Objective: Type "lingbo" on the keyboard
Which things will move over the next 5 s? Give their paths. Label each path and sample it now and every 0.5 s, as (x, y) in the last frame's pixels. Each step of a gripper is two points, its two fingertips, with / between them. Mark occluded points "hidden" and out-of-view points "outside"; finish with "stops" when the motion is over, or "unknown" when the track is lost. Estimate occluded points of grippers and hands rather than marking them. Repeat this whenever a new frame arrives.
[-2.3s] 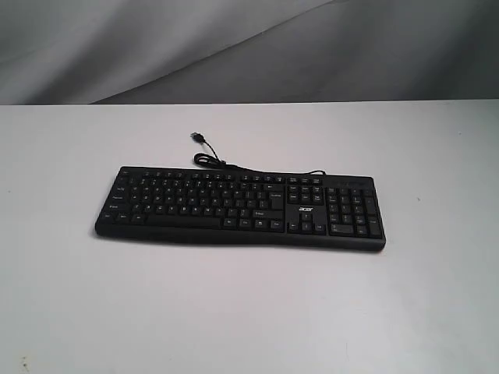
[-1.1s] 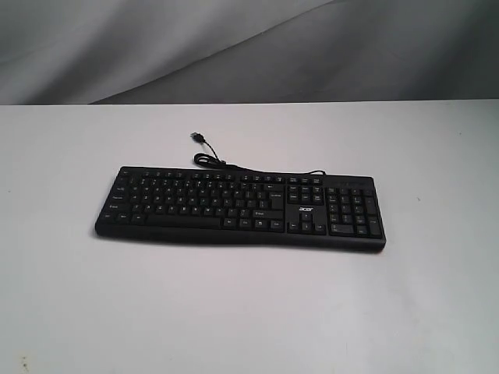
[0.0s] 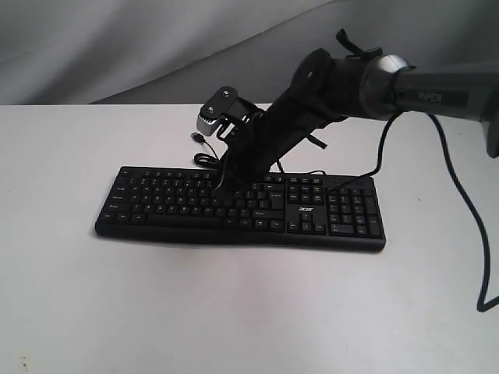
robot's right gripper: (216, 187)/(216, 187) (222, 195)/(222, 195) (223, 199)/(223, 199) (222, 201)/(222, 201) (207, 180)/(207, 180) (209, 189)/(209, 189) (211, 191)/(211, 191) (192, 190)/(192, 190) (190, 204)/(190, 204) (191, 208)/(191, 208) (190, 190)/(190, 190)

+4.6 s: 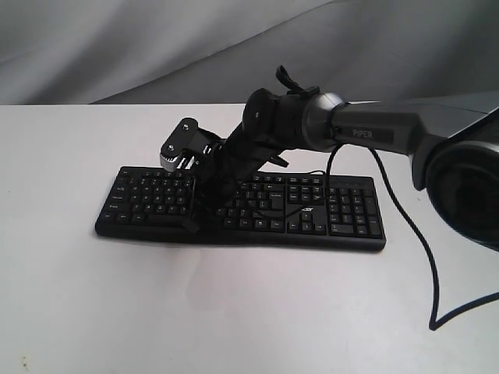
robot's right gripper: (191, 208)/(191, 208) (188, 187)/(188, 187) (177, 191)/(177, 191) (176, 192)/(176, 192) (176, 192)/(176, 192) (176, 192)/(176, 192) (177, 195)/(177, 195) (179, 198)/(179, 198) (181, 207)/(181, 207) (181, 208)/(181, 208) (203, 174)/(203, 174)

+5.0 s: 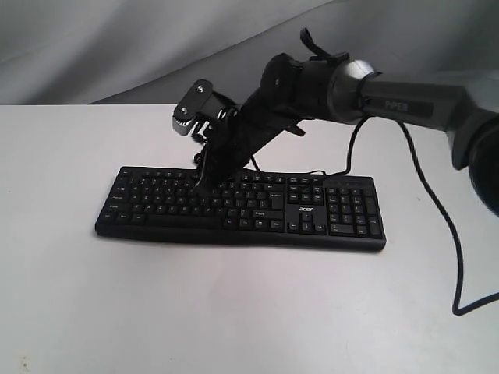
robot's right gripper: (203, 174)/(203, 174) (225, 185)/(225, 185) (222, 189)/(222, 189) (220, 185)/(220, 185) (231, 72)/(231, 72) (234, 44)/(234, 44) outside outside outside outside outside

